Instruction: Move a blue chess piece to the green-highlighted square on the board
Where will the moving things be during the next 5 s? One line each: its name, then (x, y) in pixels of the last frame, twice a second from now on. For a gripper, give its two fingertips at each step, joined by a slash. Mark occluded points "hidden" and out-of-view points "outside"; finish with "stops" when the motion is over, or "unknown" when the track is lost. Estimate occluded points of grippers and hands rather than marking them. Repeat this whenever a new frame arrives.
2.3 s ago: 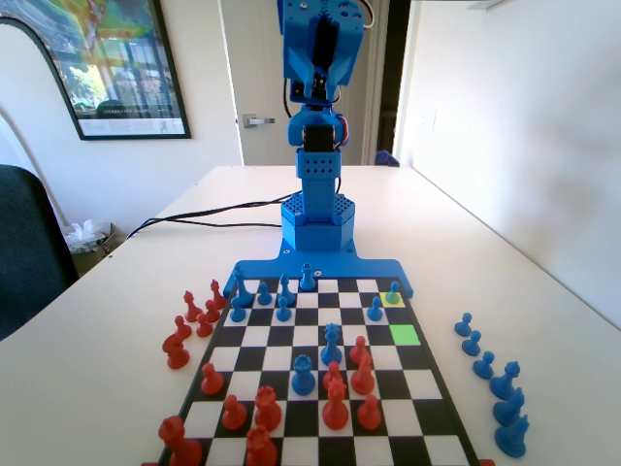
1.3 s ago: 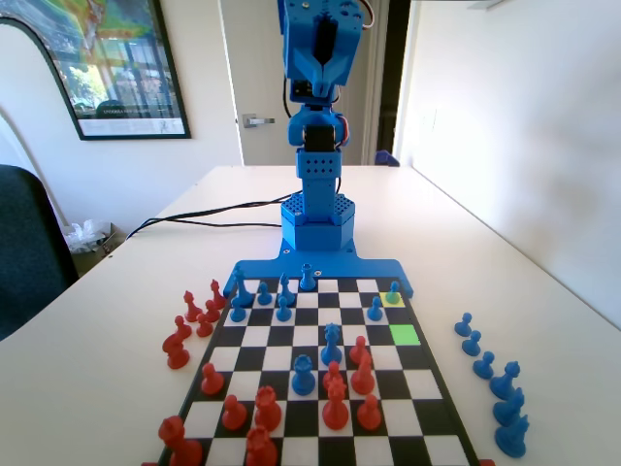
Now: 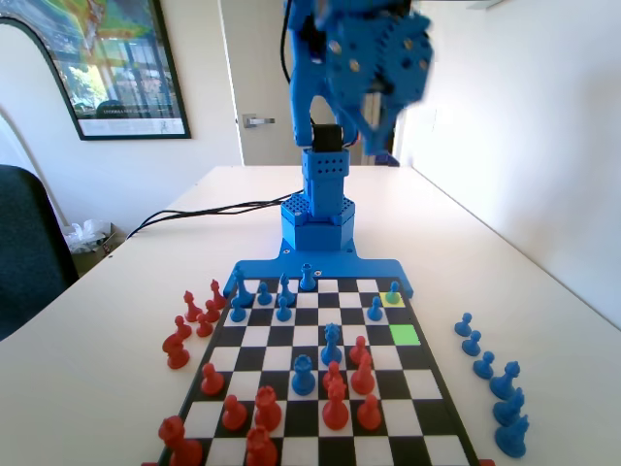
gripper: (395, 199)/(395, 199) (413, 245)/(413, 245) (412, 272)/(406, 273) (406, 283)/(398, 284) (398, 292)/(390, 292) (397, 296)/(388, 296) (403, 303)/(393, 303) (403, 307)/(394, 308) (397, 306)/(388, 306) (395, 304)/(388, 304) (400, 306)/(398, 306)

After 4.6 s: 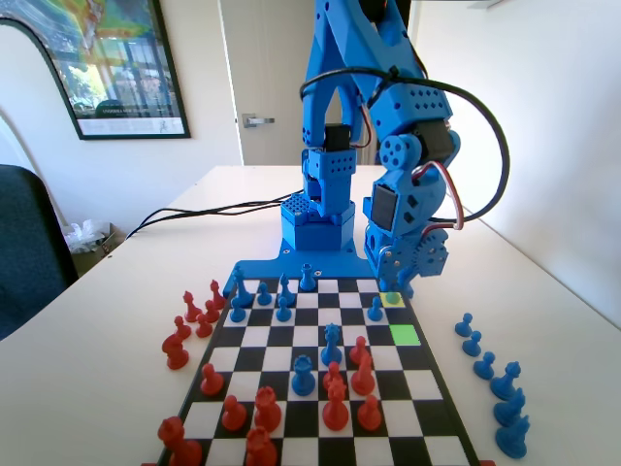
blue chess pawn: (393, 293) (394, 292) (399, 292) (404, 314) (408, 322) (407, 321) (406, 324) stops
gripper: (397, 305)/(390, 305) (400, 306)/(398, 306) (408, 308)/(405, 309) (417, 336)/(414, 336) (420, 339)/(417, 340) (416, 338)/(414, 339) (415, 341)/(412, 341) (412, 343)/(409, 343) (416, 344)/(412, 344) (410, 346)/(401, 346) (424, 333)/(409, 334)

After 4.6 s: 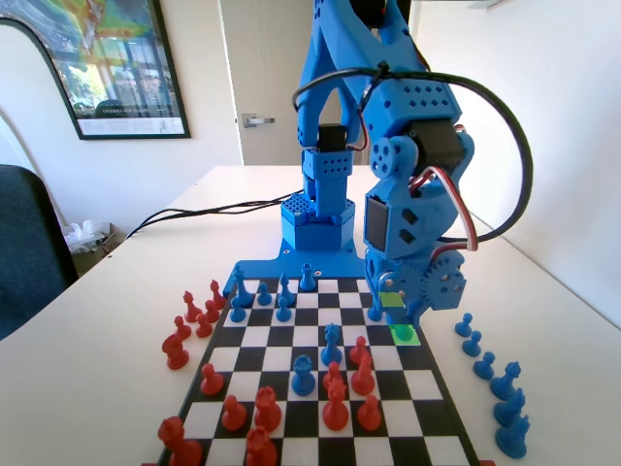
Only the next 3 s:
gripper: (408, 343)/(395, 343) (432, 324)/(426, 325) (425, 224)/(425, 224) (369, 109)/(369, 109) (339, 141)/(339, 141) (335, 121)/(331, 121) (334, 122)/(328, 122)

